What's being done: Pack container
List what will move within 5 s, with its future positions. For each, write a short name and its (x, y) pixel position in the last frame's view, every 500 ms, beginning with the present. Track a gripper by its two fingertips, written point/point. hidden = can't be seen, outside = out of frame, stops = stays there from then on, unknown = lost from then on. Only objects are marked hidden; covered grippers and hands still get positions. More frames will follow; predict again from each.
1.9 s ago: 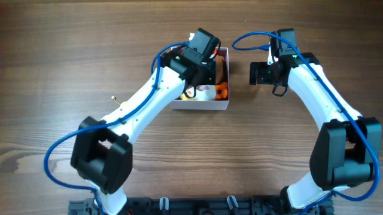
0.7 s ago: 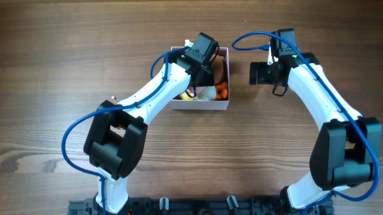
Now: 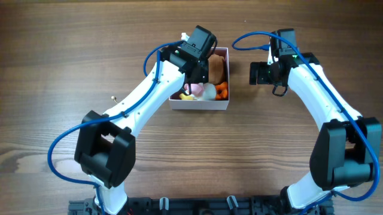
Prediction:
robot's left gripper: (194, 74)/(194, 74) (199, 78)/(200, 78) (196, 83)/(198, 83) (196, 82)/(198, 83) (182, 70)/(195, 70) (161, 77)/(161, 77) (140, 106)/(140, 106) (124, 116)/(125, 116) (112, 114)/(119, 113) (112, 115)/(125, 114) (120, 123)/(133, 124)

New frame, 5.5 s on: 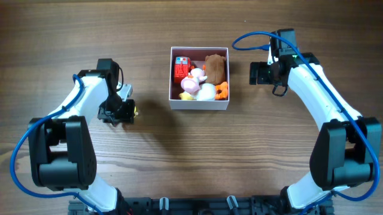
yellow rattle drum with wooden handle: (126, 113) (126, 113) (126, 113) (127, 112) (127, 112) (128, 111) (128, 110) (144, 94) (171, 65) (196, 39) hidden
robot's left gripper: (120, 122)/(133, 123) (115, 112)/(131, 114) (113, 108)/(131, 113) (114, 118)/(130, 124) (115, 114)/(130, 120) (118, 120)/(128, 124) (123, 120)/(123, 120) (120, 95)/(121, 96) (148, 51)/(149, 51) (199, 59)/(200, 59) (204, 72)/(205, 72)

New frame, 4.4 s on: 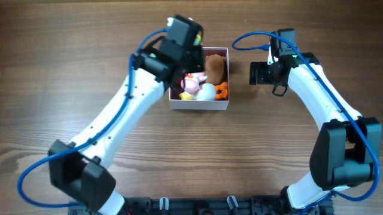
yellow rattle drum with wooden handle: (196, 39) hidden hidden hidden hidden hidden hidden hidden hidden hidden (198, 69)
robot's left gripper: (194, 57)/(195, 57) (204, 71)/(205, 71) (196, 73)/(209, 73) (201, 68)/(207, 68) (205, 64)/(205, 64) (200, 74)/(201, 74) (195, 72)/(197, 72) (186, 87)/(191, 87) (184, 90)/(188, 90) (182, 89)/(186, 89) (166, 65)/(183, 65)

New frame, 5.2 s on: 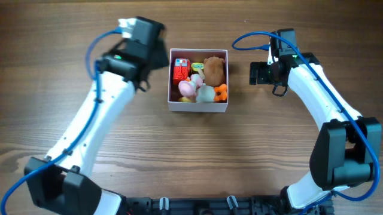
robot's left gripper: (127, 58)/(158, 52) (103, 57)/(134, 47) stops
robot's right gripper: (254, 76)/(283, 77) (254, 76)/(283, 77) (254, 76)/(283, 77) (263, 60)/(295, 61) (307, 61)/(352, 63) (328, 139)/(379, 136) (287, 105)/(326, 100) (279, 107)/(314, 103) (272, 109)/(305, 106) (269, 111)/(301, 108) (269, 111)/(301, 108)

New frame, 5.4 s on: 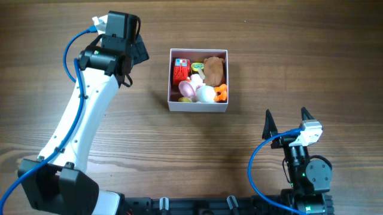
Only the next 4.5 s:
robot's left gripper: (102, 57)/(134, 47) (63, 61)/(102, 44) outside/(38, 164) (54, 137)/(83, 121) (76, 119)/(101, 107) (83, 118)/(107, 107) (88, 119)/(114, 109) (97, 114)/(129, 114) stops

